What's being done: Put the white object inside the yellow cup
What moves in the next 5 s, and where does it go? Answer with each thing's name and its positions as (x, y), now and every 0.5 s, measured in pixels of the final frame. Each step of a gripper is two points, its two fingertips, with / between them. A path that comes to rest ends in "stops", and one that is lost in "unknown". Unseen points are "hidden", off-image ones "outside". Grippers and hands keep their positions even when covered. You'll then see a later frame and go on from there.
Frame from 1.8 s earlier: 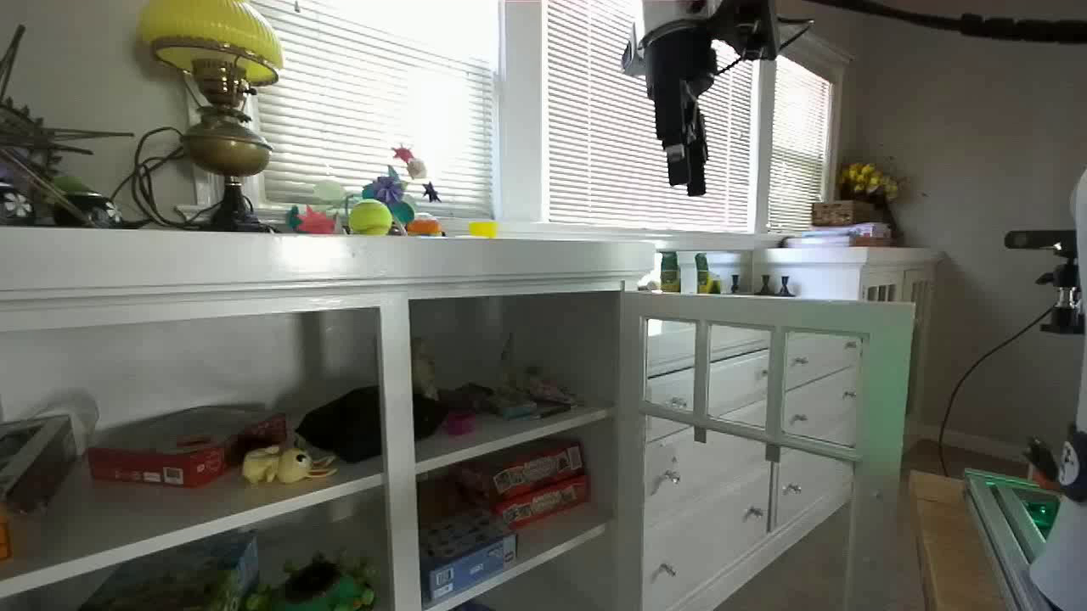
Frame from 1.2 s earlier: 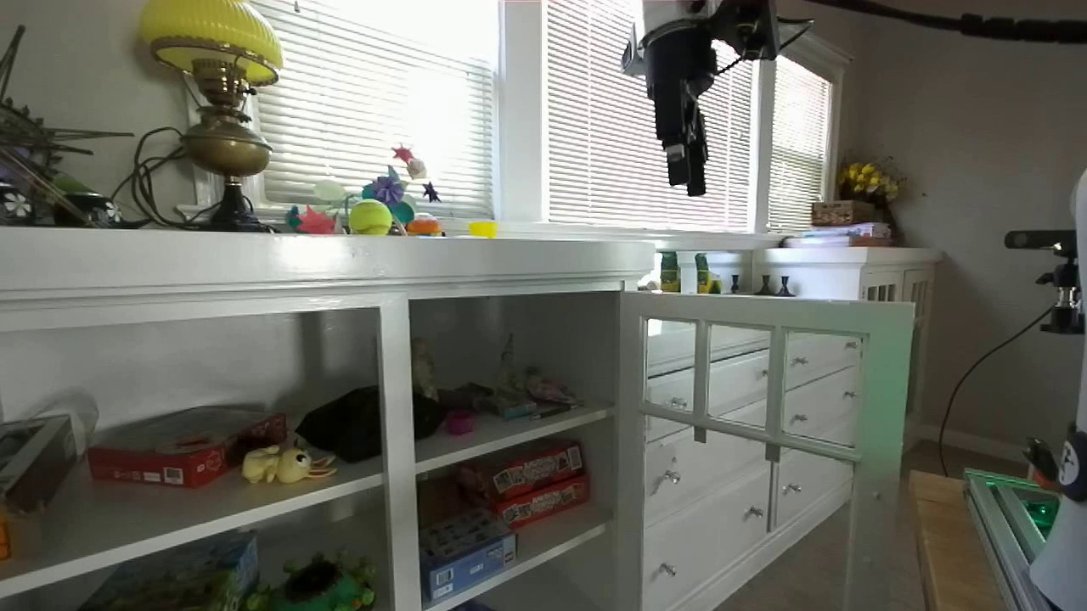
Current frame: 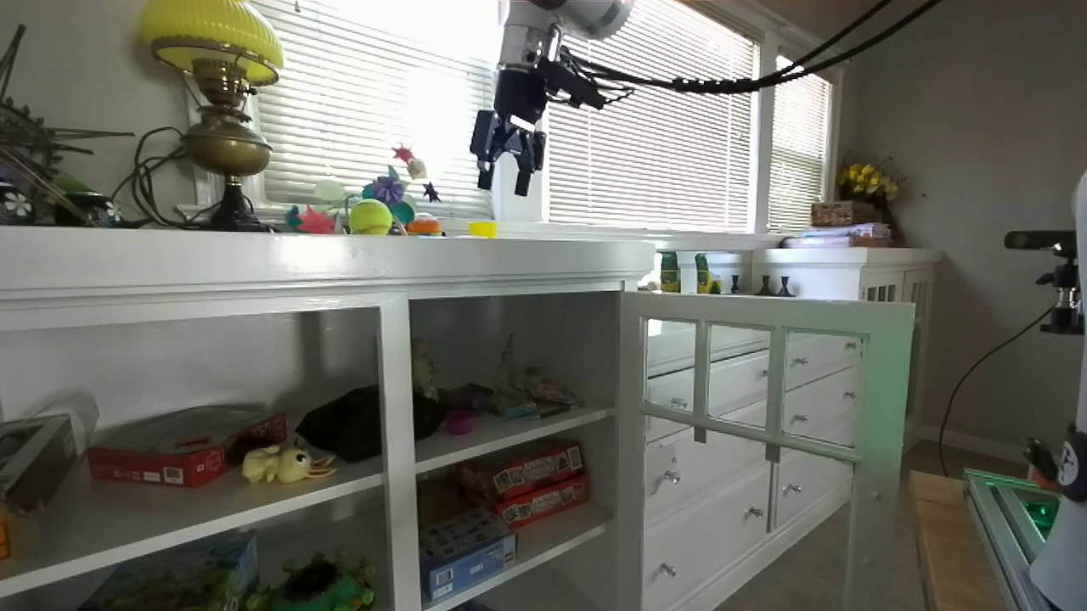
small white object: (476, 236) (476, 236) (476, 236) (476, 236) (476, 236) (476, 236) (476, 236) (475, 235) (468, 222) (462, 210) (475, 178)
gripper: (520, 195)/(487, 191) (521, 205)/(487, 201) (523, 206)/(490, 203) (508, 215)/(477, 214) (497, 223)/(464, 222) (495, 227)/(461, 226) (495, 233)/(460, 231) (487, 237)/(465, 236) (483, 236)/(461, 234) (471, 219)/(449, 215) (486, 179)/(464, 173)

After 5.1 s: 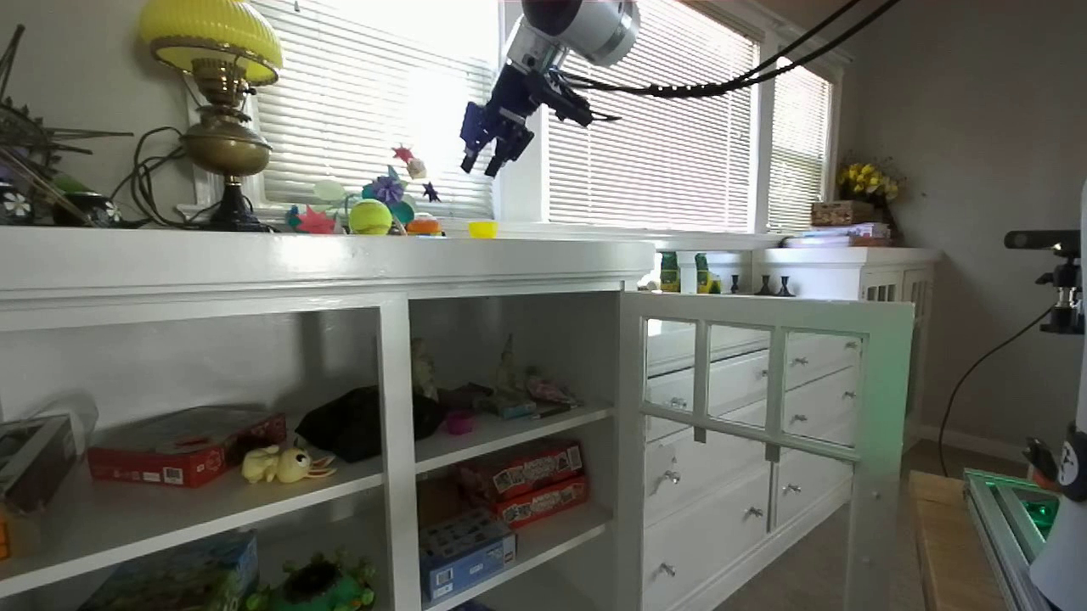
small white object: (477, 173) (501, 184) (503, 190) (504, 196) (504, 202) (496, 207) (488, 212) (487, 214) (486, 222) stops
gripper: (489, 178)/(467, 172) (512, 186)/(492, 182) (524, 202)/(505, 199) (526, 201)/(508, 198) (515, 205)/(498, 203) (500, 211)/(483, 210) (496, 212)/(479, 213) (498, 213)/(482, 214) (501, 209)/(476, 211) (500, 196)/(471, 196) (522, 144)/(486, 141)

